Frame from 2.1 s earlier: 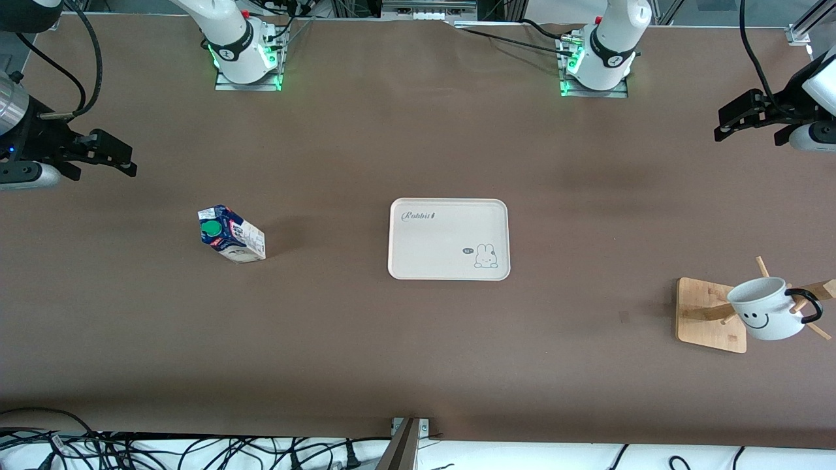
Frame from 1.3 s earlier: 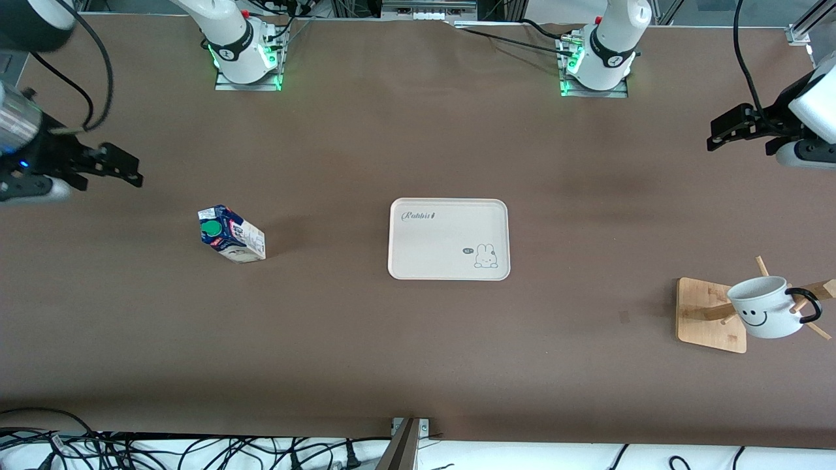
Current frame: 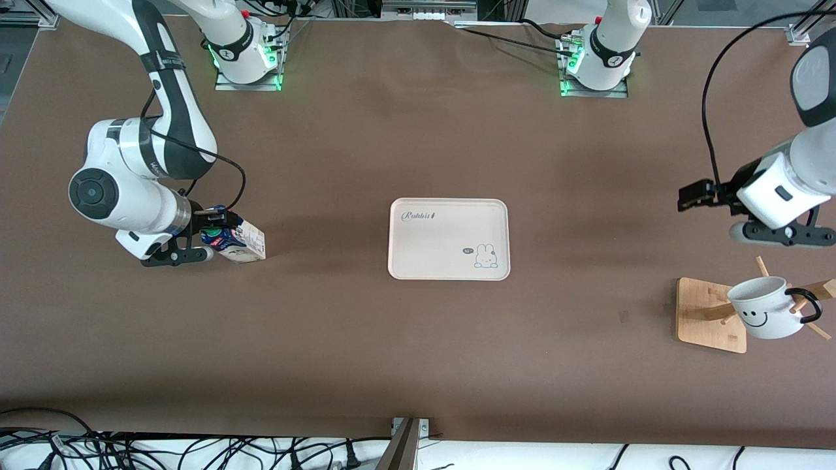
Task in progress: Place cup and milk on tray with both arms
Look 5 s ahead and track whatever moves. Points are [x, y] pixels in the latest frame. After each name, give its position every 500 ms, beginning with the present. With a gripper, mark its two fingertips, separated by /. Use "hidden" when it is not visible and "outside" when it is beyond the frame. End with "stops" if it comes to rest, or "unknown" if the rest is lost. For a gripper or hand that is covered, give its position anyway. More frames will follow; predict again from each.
blue and white milk carton: [232, 234] [268, 231] [343, 225] [396, 221] [406, 221] stops
robot's left gripper: [680, 207]/[728, 211] [674, 254]/[720, 256] [681, 268]/[726, 268] [707, 284]/[752, 280] [728, 295]/[764, 285] [719, 305]/[751, 293] [729, 316]/[763, 303] [753, 322]/[787, 309] [755, 324]/[789, 311] [762, 325]/[771, 321] [757, 323]/[761, 322]
robot's right gripper: [197, 228]/[232, 225] [239, 224]/[256, 223] [325, 212]/[343, 211] [391, 207]/[409, 207] [395, 213]/[416, 213] [385, 216]/[424, 218] [281, 228]/[326, 233] [159, 201]/[207, 200] [114, 167]/[164, 166] [110, 169]/[161, 169] [103, 172]/[154, 172]

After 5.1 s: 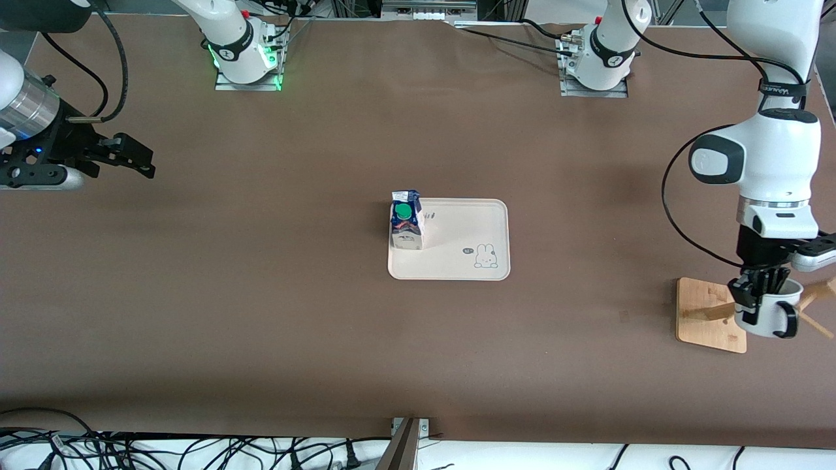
white smiley mug: [765, 309] [740, 310] [667, 292] [598, 268] [529, 243] [519, 248] [497, 238] [485, 232] stops
robot's left gripper: [750, 324]/[753, 322] [729, 323]/[731, 323] [644, 298]/[646, 297] [554, 248]/[556, 248] [503, 244]/[505, 243] [491, 258]/[493, 257] [469, 245]/[471, 244] [460, 238]/[461, 238] [461, 241]/[463, 240] [459, 245]/[466, 241] [447, 252]/[473, 236]

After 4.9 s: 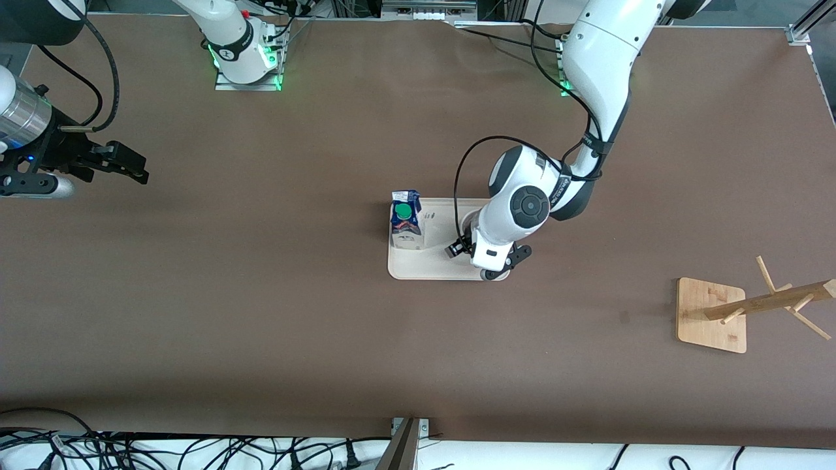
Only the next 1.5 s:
robot's left gripper: [451, 250]/[471, 237] [451, 233]/[483, 216] [539, 213]/[579, 211] [656, 227]/[702, 226]

